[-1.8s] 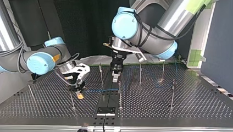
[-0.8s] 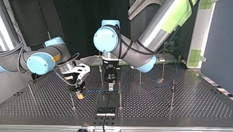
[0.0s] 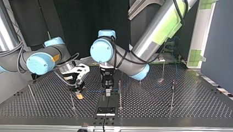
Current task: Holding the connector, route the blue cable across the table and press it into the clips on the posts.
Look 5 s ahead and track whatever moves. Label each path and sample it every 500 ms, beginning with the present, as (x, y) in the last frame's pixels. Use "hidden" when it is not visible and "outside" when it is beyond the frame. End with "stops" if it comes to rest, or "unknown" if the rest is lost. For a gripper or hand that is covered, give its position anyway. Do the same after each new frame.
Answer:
blue cable with connector: (134, 78) (134, 78) (133, 78) (133, 78) (134, 78) (134, 77) (134, 75) (133, 74) (134, 73) stops
robot's left gripper: (108, 92) (107, 93) (105, 96) (106, 96) (110, 93) (106, 92) (103, 89) (106, 84) (109, 76) stops
robot's right gripper: (83, 93) (83, 93) (82, 93) (82, 93) (83, 93) (83, 89) (81, 82) (82, 76) (83, 71) (84, 68) (85, 68)

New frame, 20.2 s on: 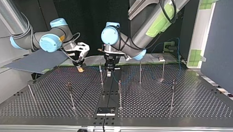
robot's left gripper: (109, 76) (111, 76) (114, 76) (120, 75) (123, 74) (124, 73) stops

